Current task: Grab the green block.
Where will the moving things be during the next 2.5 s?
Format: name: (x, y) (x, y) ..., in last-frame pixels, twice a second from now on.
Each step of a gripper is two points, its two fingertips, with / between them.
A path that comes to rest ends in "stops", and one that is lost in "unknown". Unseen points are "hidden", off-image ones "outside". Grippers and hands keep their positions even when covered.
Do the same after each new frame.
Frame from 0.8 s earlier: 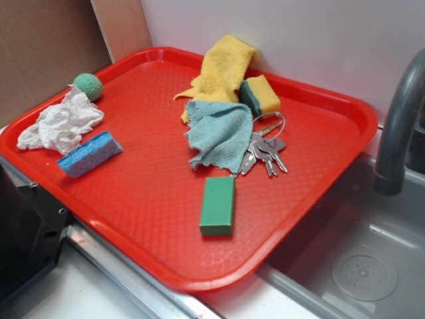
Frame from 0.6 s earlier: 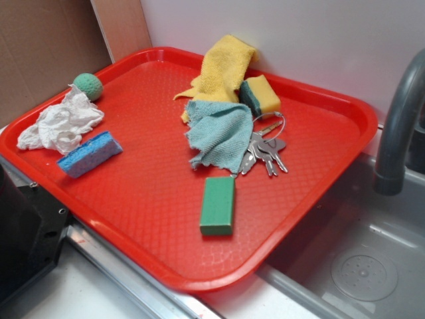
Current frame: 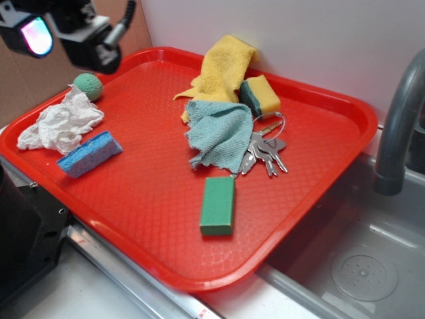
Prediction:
green block: (218, 205) (218, 205) (218, 207) (197, 174) (170, 44) hidden
teal cloth: (220, 134) (220, 134) (220, 134) (220, 133) (224, 116) (229, 139)
robot's right gripper: (58, 60)/(110, 71) (157, 145)/(224, 146) (203, 209)/(264, 217) (194, 214)/(234, 223) (173, 60)/(204, 69) outside

